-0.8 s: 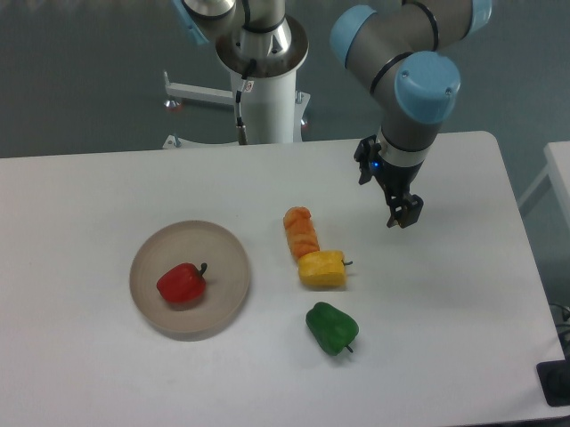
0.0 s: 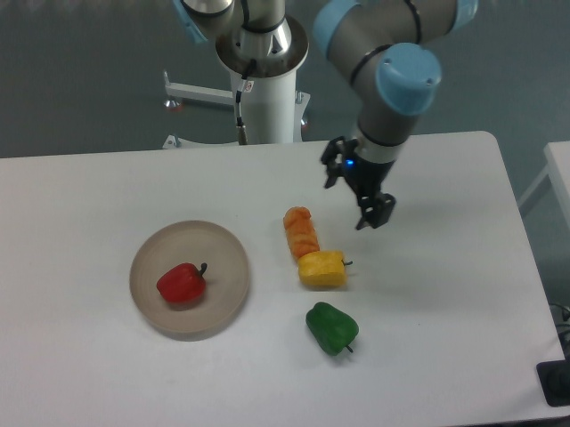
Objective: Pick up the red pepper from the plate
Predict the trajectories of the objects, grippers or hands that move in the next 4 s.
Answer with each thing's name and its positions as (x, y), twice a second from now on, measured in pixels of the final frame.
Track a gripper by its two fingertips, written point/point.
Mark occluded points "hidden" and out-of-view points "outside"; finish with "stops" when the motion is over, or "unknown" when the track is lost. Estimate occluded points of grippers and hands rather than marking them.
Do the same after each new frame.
red pepper: (182, 284) (182, 284) (182, 284) (182, 284) (182, 284) (179, 278) (246, 248) (331, 211) (372, 196)
gripper: (367, 226)/(338, 188) (269, 255)/(236, 219) (190, 277)/(165, 239) (185, 289)/(162, 251) (193, 303)/(170, 266) (185, 289)/(178, 279) (250, 258)/(241, 249) (334, 222)/(323, 213) (383, 202)/(374, 192)

